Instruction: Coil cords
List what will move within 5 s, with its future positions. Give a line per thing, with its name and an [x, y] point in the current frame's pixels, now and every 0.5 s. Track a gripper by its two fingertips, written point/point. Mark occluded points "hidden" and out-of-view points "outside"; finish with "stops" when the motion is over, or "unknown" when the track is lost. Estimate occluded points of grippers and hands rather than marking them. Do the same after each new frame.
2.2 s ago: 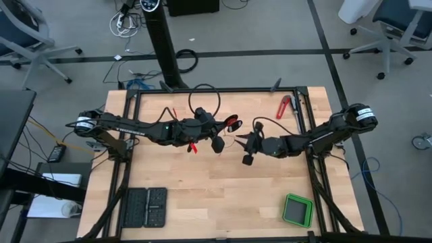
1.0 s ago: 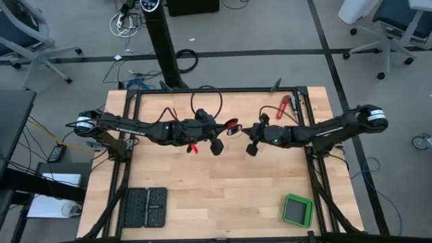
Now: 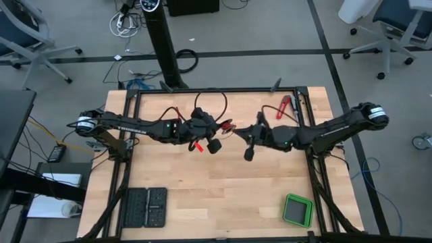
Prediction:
spool of red wire: [227, 126] [229, 125] [230, 125] [231, 128] [233, 128] [234, 127] [236, 128] [237, 129] [236, 130] [235, 130] [233, 129]
robot's left gripper: [222, 126]/[222, 126] [223, 125]/[223, 125] [225, 126]/[225, 126] [225, 128]/[225, 128] [227, 127]/[227, 127] [228, 127]/[228, 127] [229, 128]/[229, 128] [232, 127]/[232, 127] [232, 128]/[232, 128] [227, 131]/[227, 131] [225, 129]/[225, 129]
robot's right gripper: [234, 130]/[234, 130] [221, 137]/[221, 137] [230, 134]/[230, 133] [240, 135]/[240, 133] [234, 146]/[235, 143] [235, 146]/[235, 142] [235, 149]/[235, 143] [233, 146]/[234, 139] [234, 144]/[234, 144] [246, 129]/[246, 129] [258, 117]/[258, 117]

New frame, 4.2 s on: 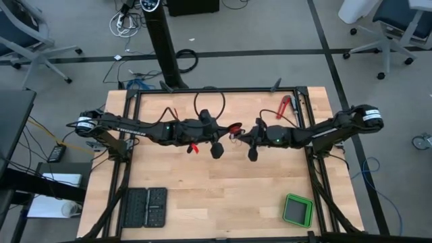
spool of red wire: [236, 130] [234, 129] [232, 129] [231, 128] [231, 128] [233, 127] [234, 127] [235, 126] [236, 126] stops
robot's right gripper: [237, 139]/[237, 139] [253, 122]/[253, 122] [255, 117]/[255, 117] [243, 120]/[243, 120] [229, 130]/[229, 130] [225, 134]/[225, 134] [226, 143]/[227, 137] [228, 147]/[229, 138] [229, 152]/[231, 143] [225, 152]/[227, 145] [224, 147]/[227, 140]

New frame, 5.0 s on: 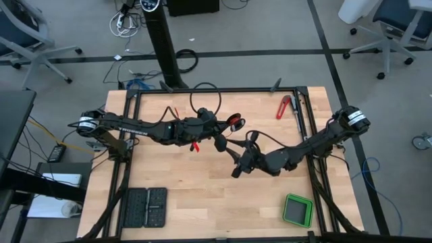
spool of red wire: [236, 122] [236, 123] [236, 124] [233, 127] [230, 134] [228, 138] [231, 139] [235, 140] [238, 140] stops
robot's left gripper: [230, 123]/[230, 123] [230, 123]/[230, 123] [230, 124]/[230, 124] [227, 126]/[227, 126] [224, 134]/[224, 134] [222, 136]/[222, 136] [224, 136]/[224, 137] [234, 137]/[234, 137] [234, 137]/[234, 137] [235, 136]/[235, 136] [235, 133]/[235, 133]
robot's right gripper: [224, 147]/[227, 140] [221, 139]/[222, 137] [225, 145]/[225, 145] [235, 136]/[235, 136] [240, 138]/[240, 138] [236, 141]/[236, 141] [233, 139]/[233, 138] [232, 140]/[232, 139] [232, 142]/[232, 140] [231, 145]/[232, 140] [231, 148]/[231, 141]

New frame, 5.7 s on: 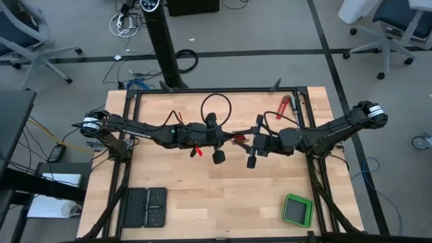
spool of red wire: [240, 138] [232, 143] [219, 157] [222, 165] [225, 164] [237, 161] [242, 160] stops
robot's left gripper: [235, 136]/[235, 136] [228, 140]/[228, 140] [214, 155]/[214, 155] [217, 162]/[217, 162] [215, 159]/[216, 163] [215, 158]/[216, 164] [215, 158]/[215, 163] [217, 157]/[216, 163] [198, 161]/[197, 167] [190, 159]/[189, 165] [190, 152]/[190, 158]
robot's right gripper: [230, 141]/[231, 134] [242, 139]/[243, 133] [242, 151]/[242, 146] [244, 158]/[244, 154] [245, 161]/[245, 156] [245, 160]/[245, 156] [249, 158]/[249, 153] [263, 157]/[262, 152] [276, 172]/[273, 168] [273, 165]/[271, 161] [273, 165]/[271, 161]

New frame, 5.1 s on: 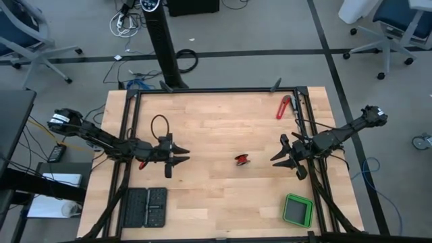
robot's left gripper: [190, 153]/[190, 158] [182, 156]/[182, 161] [174, 155]/[175, 160] [174, 153]/[174, 158] [172, 148]/[172, 153] [169, 142]/[169, 147] stops
robot's right gripper: [273, 165]/[271, 161] [271, 167]/[269, 163] [271, 168]/[270, 164] [269, 164]/[268, 160] [264, 144]/[264, 140] [267, 126]/[269, 123] [269, 120]/[271, 118] stops

